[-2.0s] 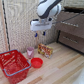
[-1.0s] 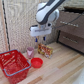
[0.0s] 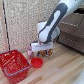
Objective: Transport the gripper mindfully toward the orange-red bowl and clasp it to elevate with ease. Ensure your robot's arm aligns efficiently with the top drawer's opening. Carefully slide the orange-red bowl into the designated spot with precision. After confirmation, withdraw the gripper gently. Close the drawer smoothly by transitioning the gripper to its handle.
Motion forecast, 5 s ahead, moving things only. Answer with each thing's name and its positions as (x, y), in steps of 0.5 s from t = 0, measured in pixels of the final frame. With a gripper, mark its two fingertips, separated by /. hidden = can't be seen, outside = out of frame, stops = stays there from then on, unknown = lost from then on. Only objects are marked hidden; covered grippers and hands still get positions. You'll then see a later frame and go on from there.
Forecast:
orange-red bowl: (37, 63) (37, 63) (37, 63) (37, 63) (36, 63) (36, 62) (37, 58) (37, 52) (37, 42) (38, 31) (39, 19)
gripper: (47, 54)/(39, 55) (48, 60)/(40, 62) (46, 63)/(39, 64) (46, 63)/(39, 64) (44, 64)/(42, 64) (43, 61)/(42, 61) (44, 57)/(43, 57) (43, 50)/(43, 50) (43, 40)/(43, 40) (44, 29)/(44, 30) (44, 18)/(44, 19)

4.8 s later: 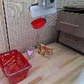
orange-red bowl: (38, 23) (41, 13) (44, 5) (51, 3) (58, 1) (65, 0) (72, 2) (75, 4) hidden hidden hidden
gripper: (44, 23)/(44, 23) (45, 13)/(45, 13) (51, 3)/(51, 3) outside outside outside (80, 3)/(80, 3) (82, 5)/(82, 5) (83, 5)/(78, 6) (83, 3)/(74, 4) (83, 1)/(74, 2)

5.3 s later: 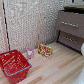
gripper: outside/(74, 1) outside outside/(75, 2) (81, 2)/(71, 7) (78, 3)/(69, 9) (74, 8)/(65, 14) (69, 15)/(62, 22) (68, 19)/(63, 26) (69, 21)/(64, 28) (72, 21)/(67, 29) (71, 24)/(69, 27)

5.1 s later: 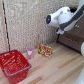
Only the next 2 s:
brown drawer with metal handle: (71, 24) (72, 22) (73, 21) (75, 21) (77, 21)
gripper: (71, 23)/(69, 27) (72, 23)/(71, 24) (74, 21)/(74, 22) (78, 21)/(78, 22) (79, 21)/(78, 22)

